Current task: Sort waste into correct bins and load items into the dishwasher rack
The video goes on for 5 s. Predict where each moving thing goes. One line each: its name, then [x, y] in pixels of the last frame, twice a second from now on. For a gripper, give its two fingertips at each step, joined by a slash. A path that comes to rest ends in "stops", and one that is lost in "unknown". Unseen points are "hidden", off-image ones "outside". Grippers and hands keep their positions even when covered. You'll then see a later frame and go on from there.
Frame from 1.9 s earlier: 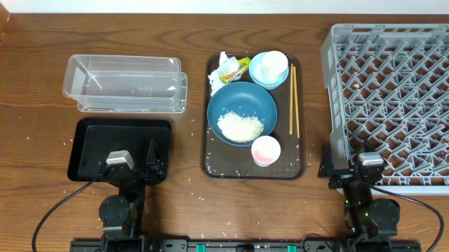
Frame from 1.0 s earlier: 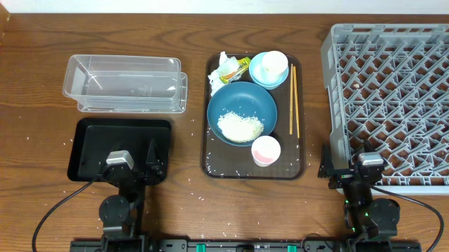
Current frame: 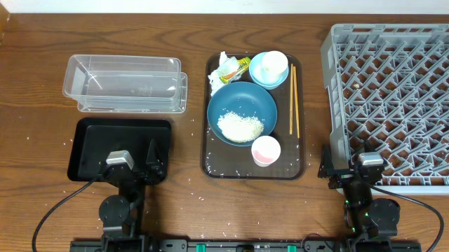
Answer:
left gripper: [116, 141]/[153, 140] [116, 141]/[153, 140] [116, 141]/[153, 140] [116, 141]/[153, 140] [149, 147]/[175, 149] [177, 149]/[193, 161] [178, 132]/[196, 147] [178, 123]/[199, 132] [180, 122]/[202, 130] [177, 107]/[200, 117] [178, 93]/[201, 95]

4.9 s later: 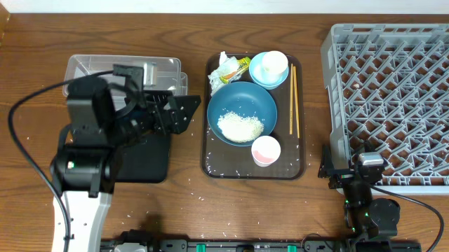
left gripper: [175, 94]/[201, 98] [191, 85]/[203, 85] [224, 112]/[237, 114] [249, 100]/[265, 105] [263, 95]/[280, 101] [268, 96]/[286, 103] [272, 99]/[292, 107] [271, 102]/[291, 110] [269, 104]/[287, 112] [267, 108]/[283, 115] [266, 111]/[279, 117]

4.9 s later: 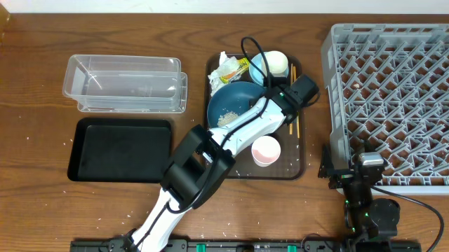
dark blue plate: [242, 113] [240, 114] [239, 114] [242, 111] [245, 107] [245, 99] [197, 96] [162, 102] [146, 121] [143, 129] [150, 129]
white rice: [240, 127] [238, 128] [236, 128] [240, 125] [243, 122] [241, 113] hidden hidden [129, 139] [134, 139] [141, 139]
left gripper: [266, 111]/[280, 117] [267, 112]/[277, 117] [268, 114]/[274, 117] [272, 111]/[277, 114] [275, 109]/[281, 112] [277, 100]/[283, 103] [233, 92]/[238, 95] [194, 89]/[199, 92] [162, 92]/[167, 93] [150, 94]/[155, 94] [152, 96]/[157, 94]

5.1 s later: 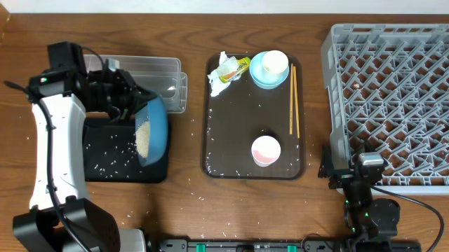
dark blue plate: [152, 130] [146, 127] [141, 125] [136, 122] [132, 122] [128, 121] [127, 118] [131, 117] [146, 109] [182, 97] [225, 93]
white rice: [142, 139] [138, 144] [134, 148] [130, 152] stops
left gripper: [152, 96]/[157, 94] [141, 96]/[146, 94] [130, 96]/[135, 93] [119, 96]/[123, 92] [112, 97]/[117, 93] [106, 97]/[111, 93] [105, 95]/[110, 91] [106, 95]/[112, 91] [125, 93]/[131, 89] [182, 91]/[188, 87] [246, 95]/[252, 94]

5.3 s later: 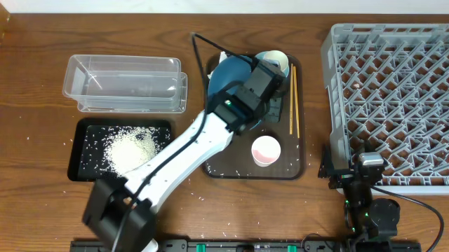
dark blue plate: [239, 94] [243, 104] [246, 114] stops
pink cup: [266, 150] [269, 156] [272, 162] [271, 159] stops
left gripper: [267, 102]/[273, 103] [269, 108]/[275, 110] [270, 115]/[278, 118] [243, 115]/[259, 119] [237, 121]/[256, 128] [246, 133]/[265, 143] [247, 128]/[267, 137] [211, 119]/[229, 126] [140, 105]/[155, 106] [115, 109]/[129, 108] [118, 108]/[133, 106]
right gripper: [326, 145]/[366, 142] [326, 145]/[366, 142] [326, 145]/[366, 142] [326, 145]/[366, 142] [326, 145]/[366, 142] [326, 145]/[366, 142] [326, 145]/[366, 142] [326, 145]/[366, 142] [319, 149]/[357, 144] [295, 166]/[317, 151] [297, 168]/[309, 151]

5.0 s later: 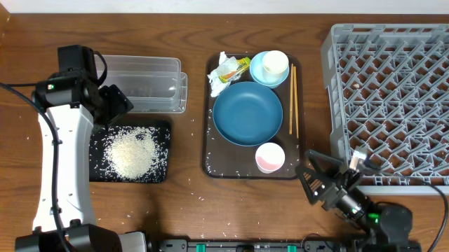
right gripper: [297, 168]/[309, 151] [294, 158]/[320, 151] [275, 163]/[299, 151] [256, 167]/[277, 151] [243, 163]/[265, 146] [242, 165]/[266, 148] [247, 165]/[270, 149] [252, 165]/[276, 150] stops

